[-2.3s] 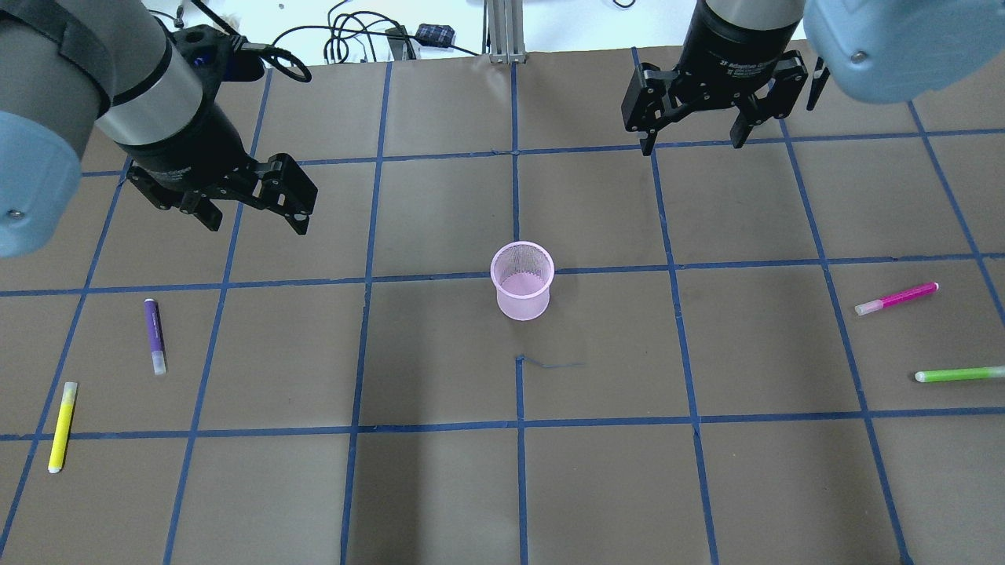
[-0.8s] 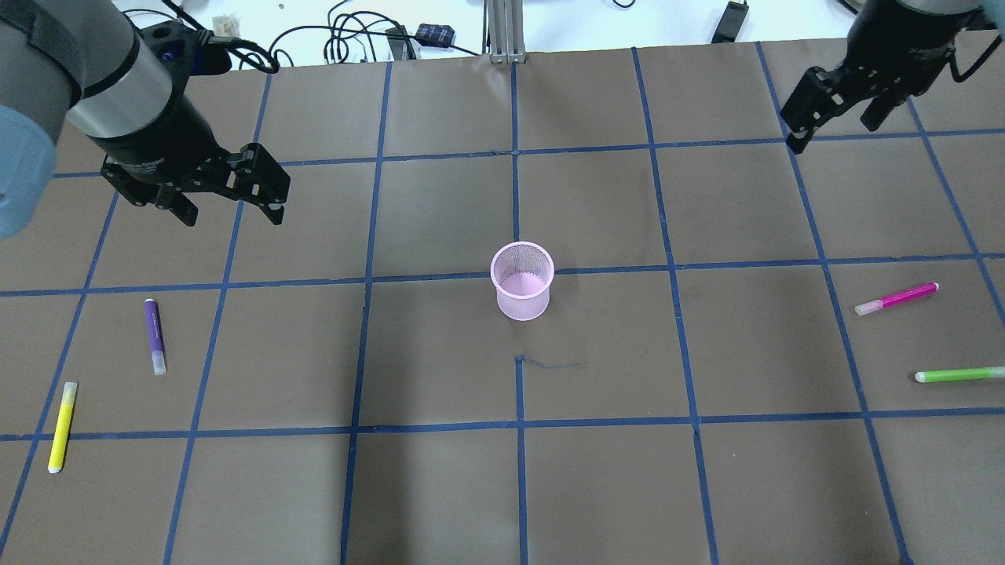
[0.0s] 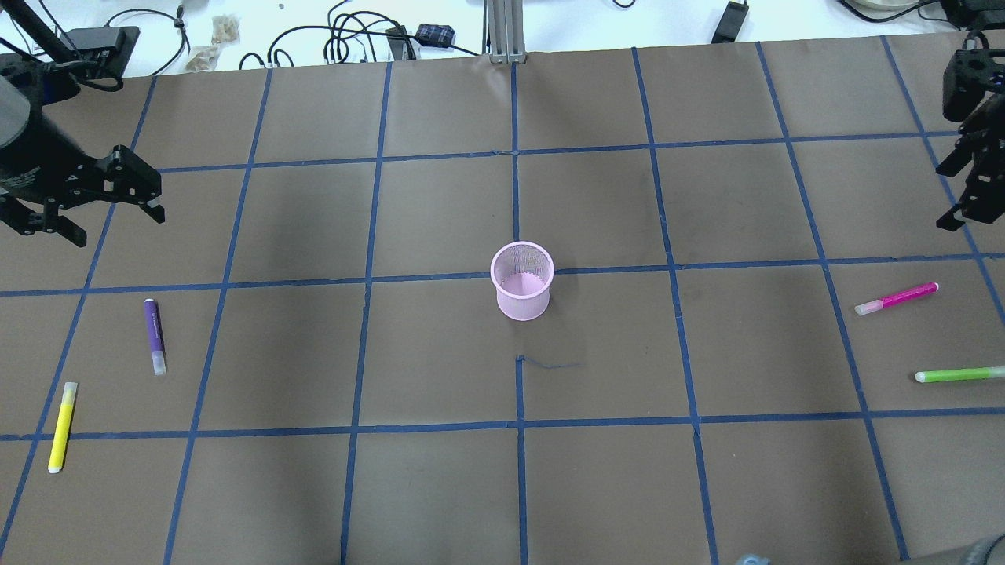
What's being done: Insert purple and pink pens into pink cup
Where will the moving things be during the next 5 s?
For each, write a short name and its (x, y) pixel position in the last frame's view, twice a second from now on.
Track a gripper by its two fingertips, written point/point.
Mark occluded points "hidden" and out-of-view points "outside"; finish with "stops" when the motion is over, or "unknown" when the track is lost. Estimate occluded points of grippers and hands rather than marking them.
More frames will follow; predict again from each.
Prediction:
purple pen: (155, 336) (155, 336) (155, 336) (155, 336) (155, 336) (155, 336) (157, 335) (159, 330) (153, 315) (144, 284) (136, 258)
pink pen: (897, 298) (897, 298) (897, 298) (897, 298) (897, 298) (897, 298) (897, 298) (896, 295) (895, 284) (884, 244) (860, 205)
robot's left gripper: (89, 242)/(161, 220) (66, 283)/(129, 254) (95, 293)/(151, 266) (116, 310)/(168, 285) (124, 318)/(174, 293) (136, 318)/(170, 303) (148, 317)/(164, 309) (152, 315)/(161, 311) (138, 288)/(148, 283) (125, 239)/(135, 234) (124, 233)/(135, 228)
robot's right gripper: (942, 224)/(943, 175) (980, 261)/(941, 208) (964, 290)/(918, 243) (944, 302)/(901, 258) (937, 308)/(896, 264) (940, 303)/(902, 258) (933, 306)/(900, 266) (920, 291)/(909, 278) (919, 278)/(912, 269) (931, 244)/(924, 235) (891, 195)/(885, 184)

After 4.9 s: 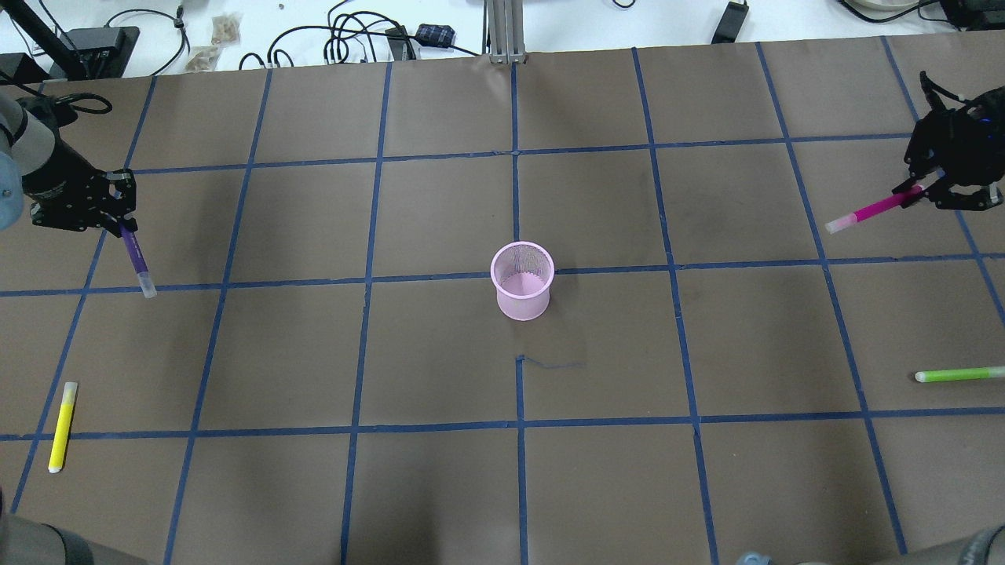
purple pen: (135, 257) (138, 259) (138, 259) (138, 259) (139, 259) (144, 255) (163, 236) (229, 195) (311, 197) (390, 205) (469, 214)
pink pen: (875, 209) (760, 190) (645, 215) (573, 248) hidden hidden hidden (531, 275) stops
robot's left gripper: (124, 232)/(135, 228) (128, 235)/(139, 231) (128, 235)/(139, 231) (129, 235)/(140, 231) (130, 235)/(141, 230) (131, 234)/(141, 230) (148, 210)/(159, 206) (213, 165)/(224, 161) (313, 145)/(324, 140) (402, 157)/(413, 152) (448, 182)/(459, 176)
robot's right gripper: (902, 201)/(895, 190) (793, 181)/(787, 170) (668, 215)/(664, 202) (606, 248)/(603, 235) (588, 256)/(584, 244) (571, 256)/(567, 244) (568, 260)/(554, 213) (605, 220)/(593, 153) (703, 173)/(712, 98) (758, 169)/(797, 97) (716, 201)/(791, 155)

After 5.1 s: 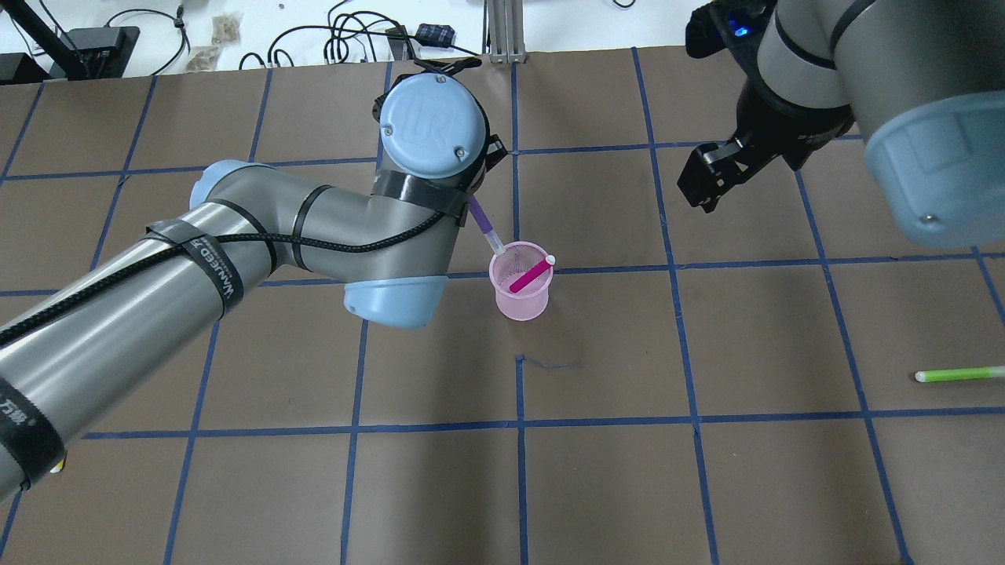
purple pen: (480, 215) (497, 235) (513, 253) (521, 262) stops
robot's left gripper: (454, 186)/(464, 180) (477, 203)/(487, 197) (484, 215)/(494, 210) (482, 226)/(497, 219) (466, 230)/(517, 207) (462, 225)/(519, 200) (411, 193)/(473, 183) (326, 174)/(394, 174) (258, 179)/(330, 178) (233, 194)/(308, 194) (215, 209)/(292, 209)
robot's right gripper: (709, 203)/(788, 163) (703, 211)/(794, 193) (694, 185)/(786, 174) (688, 188)/(777, 178) (686, 191)/(774, 181) (686, 192)/(774, 182) (679, 187)/(764, 176) (660, 179)/(743, 170) (640, 179)/(721, 175) (657, 181)/(739, 175) (656, 184)/(738, 178)

